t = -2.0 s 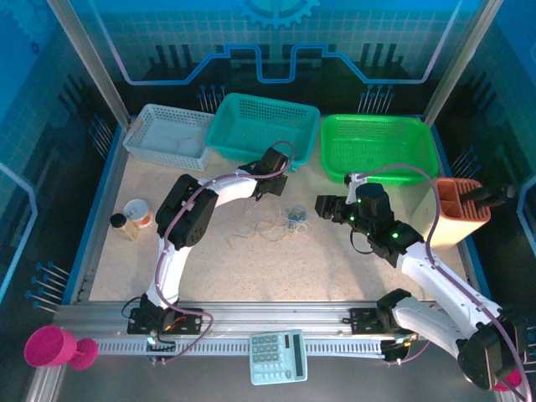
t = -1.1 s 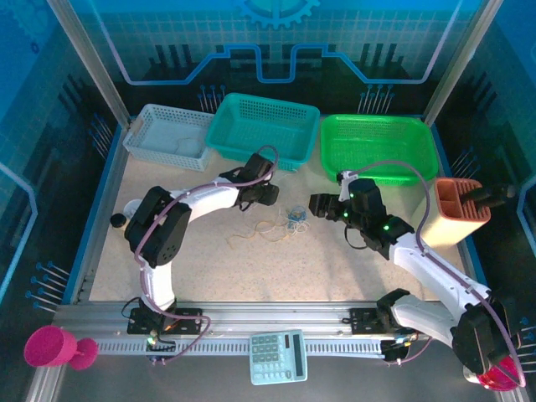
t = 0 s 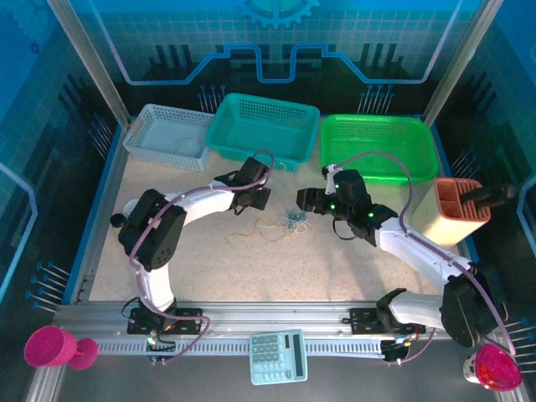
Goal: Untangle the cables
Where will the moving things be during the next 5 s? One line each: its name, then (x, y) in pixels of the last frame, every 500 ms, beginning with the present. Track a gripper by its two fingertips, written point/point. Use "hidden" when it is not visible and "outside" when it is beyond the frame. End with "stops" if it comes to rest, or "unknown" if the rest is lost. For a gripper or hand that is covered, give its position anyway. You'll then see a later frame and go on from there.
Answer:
white cable: (263, 191) (266, 162) (259, 101) (255, 129) (254, 135) stops
yellow cable: (250, 231) (259, 239) (259, 239) (259, 239) (259, 239) (259, 239) (259, 239) (259, 239) (257, 238) (255, 224) (250, 182)
robot's left gripper: (259, 196)/(259, 196) (263, 151)/(264, 151) (259, 96)/(260, 96) (250, 118)/(264, 118) (231, 127)/(257, 126) (220, 196)/(245, 194) (223, 230)/(243, 230) (227, 237)/(239, 237) (232, 237)/(232, 237) (240, 212)/(241, 212) (245, 173)/(245, 173)
robot's right gripper: (300, 195)/(317, 195) (295, 185)/(313, 186) (296, 184)/(314, 185) (298, 185)/(316, 185) (289, 193)/(307, 192) (278, 208)/(296, 204) (279, 214)/(297, 209) (279, 213)/(297, 209) (280, 211)/(298, 207) (278, 213)/(295, 208) (267, 210)/(284, 205)

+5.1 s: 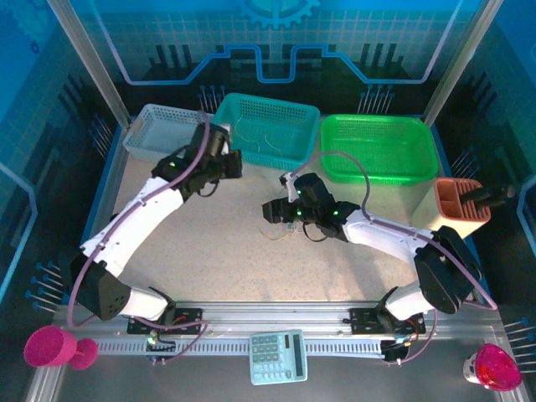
yellow cable: (250, 173) (194, 134) (173, 132) (168, 135) (162, 138) (160, 141) stops
robot's left gripper: (237, 162)/(237, 162) (184, 122)/(185, 122) (149, 119)/(149, 119) (143, 124)/(143, 124) (129, 122)/(129, 122) (131, 131)/(152, 115) (180, 131)/(206, 118) (227, 204)/(253, 196) (199, 168)/(226, 155) (151, 161)/(168, 137) (148, 157)/(163, 133)
robot's right gripper: (265, 208)/(282, 203) (265, 207)/(282, 202) (273, 210)/(290, 205) (277, 210)/(295, 205) (279, 209)/(297, 204) (283, 211)/(302, 206) (294, 221)/(313, 216) (303, 225)/(320, 224) (296, 223)/(313, 221) (294, 220)/(312, 217) (292, 212)/(310, 209)

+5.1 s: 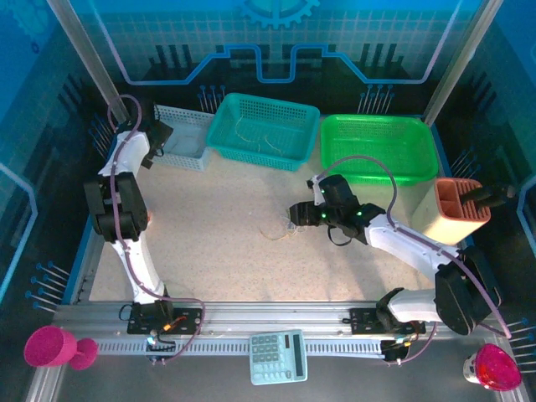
robot's left gripper: (148, 159)/(162, 136) (161, 157)/(180, 136) (218, 186)/(243, 173) (280, 204)/(298, 210) (293, 203)/(306, 211) (288, 204)/(299, 210) (290, 197)/(303, 202) (288, 198)/(300, 202) (287, 206)/(297, 209) (294, 209)/(294, 209) (296, 198)/(296, 198)
robot's right gripper: (293, 212)/(310, 209) (293, 213)/(310, 210) (304, 214)/(319, 213) (324, 209)/(339, 214) (326, 208)/(341, 213) (327, 212)/(342, 217) (326, 212)/(341, 218) (325, 212)/(340, 217) (325, 212)/(340, 217) (325, 212)/(340, 217) (314, 203)/(329, 207)

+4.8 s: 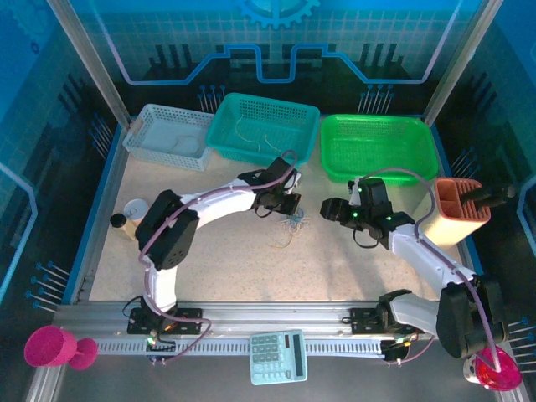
blue cable: (295, 214) (296, 206) (296, 199) (293, 195) (292, 190) (296, 195) (297, 197) (295, 196) (295, 195) (296, 190) (296, 190)
tangle of yellow, white and blue cables: (292, 226) (295, 217) (289, 212) (286, 209) (286, 204) (292, 206) (293, 208) (291, 209) (290, 210) (291, 209) (288, 205)
robot's left gripper: (293, 207)/(293, 207) (297, 196)/(297, 196) (294, 185)/(294, 185) (287, 183)/(287, 183) (287, 180)/(287, 180) (289, 181)/(289, 181) stops
robot's right gripper: (323, 208)/(338, 214) (301, 200)/(316, 204) (298, 215)/(309, 218) (305, 211)/(319, 214) (318, 195)/(333, 200) (310, 188)/(324, 191) (301, 189)/(313, 190) (299, 186)/(305, 186) (297, 191)/(306, 190) (291, 203)/(301, 200) (288, 198)/(294, 197)

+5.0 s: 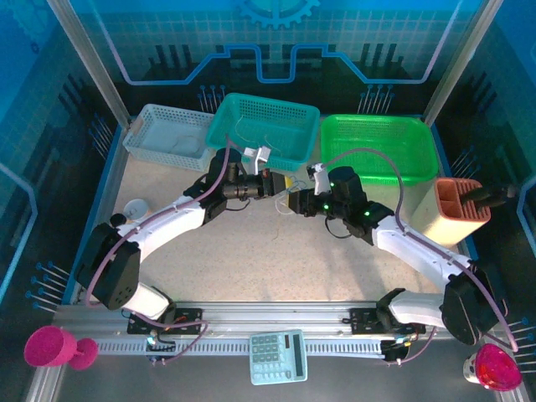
blue cable: (296, 190) (292, 193) (291, 191) (289, 191) (288, 192) (286, 193) (283, 193) (280, 191) (280, 190) (275, 187) (272, 188)
tangle of yellow, white and blue cables: (288, 205) (286, 211) (287, 210) (285, 210) (283, 212) (281, 214) (279, 218) (276, 224) (274, 224) (273, 225) (271, 227)
robot's left gripper: (291, 183)/(291, 183) (280, 180)/(290, 176) (256, 191)/(271, 191) (260, 207)/(276, 213) (276, 208)/(285, 212) (277, 211)/(277, 211) (272, 219)/(273, 219) (258, 212)/(277, 215) (251, 203)/(272, 209) (273, 177)/(285, 183) (279, 180)/(289, 186)
robot's right gripper: (288, 198)/(294, 196) (293, 196)/(293, 196) (293, 195)/(294, 195) (291, 196)/(291, 196) (286, 194)/(286, 194) (288, 182)/(288, 182) (296, 166)/(296, 166) (298, 165)/(298, 165) (298, 165)/(298, 165) (293, 171)/(294, 171) (293, 171)/(293, 171)

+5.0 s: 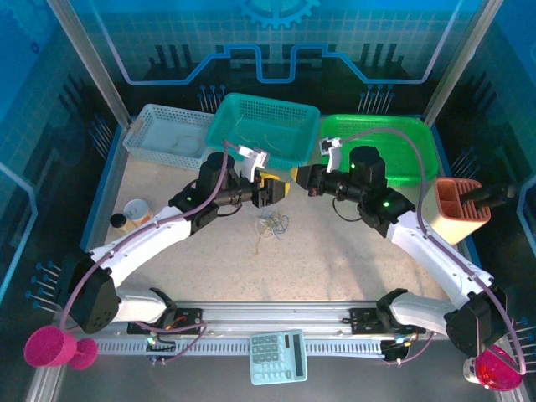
blue cable: (272, 188) (269, 188) (265, 188) (276, 181) (276, 178) (291, 150) (342, 103) (346, 131) (341, 145) (338, 148) (338, 148)
robot's left gripper: (280, 180)/(289, 186) (288, 182)/(288, 182) (288, 181)/(288, 181) (288, 181)/(289, 181) (289, 178)/(289, 178) (281, 175)/(294, 182) (275, 173)/(292, 181) (272, 173)/(290, 180) (268, 176)/(287, 181) (249, 187)/(270, 184) (242, 190)/(261, 183)
robot's right gripper: (293, 171)/(293, 171) (290, 174)/(290, 174) (286, 169)/(299, 169) (302, 165)/(315, 165) (290, 177)/(300, 178) (299, 150)/(300, 150) (362, 102)/(362, 102) (360, 122)/(370, 129) (349, 131)/(364, 139) (297, 183)/(312, 184) (285, 236)/(295, 235)

